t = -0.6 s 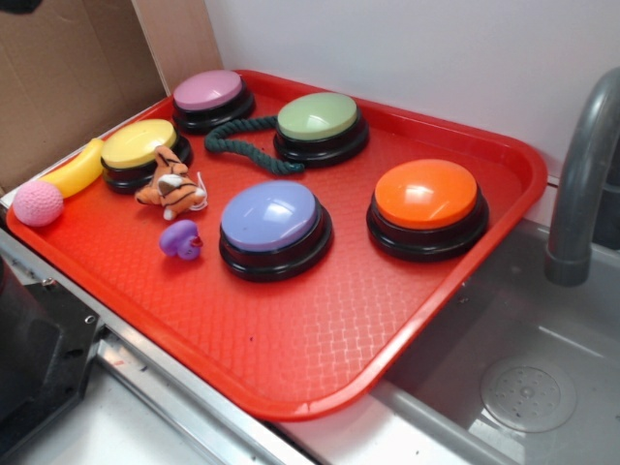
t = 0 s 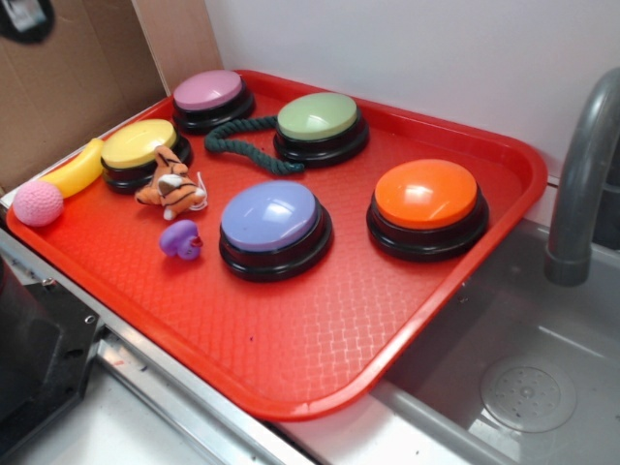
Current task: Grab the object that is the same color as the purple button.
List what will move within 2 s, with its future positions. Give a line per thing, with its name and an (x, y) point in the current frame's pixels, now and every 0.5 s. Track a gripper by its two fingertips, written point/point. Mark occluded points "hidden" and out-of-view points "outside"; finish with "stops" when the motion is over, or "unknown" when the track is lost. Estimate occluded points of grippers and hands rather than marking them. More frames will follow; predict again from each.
robot's right gripper: (7, 20)/(44, 36) (105, 125)/(126, 170) (189, 200)/(187, 251) (194, 220)/(193, 268) (187, 236)/(187, 267)

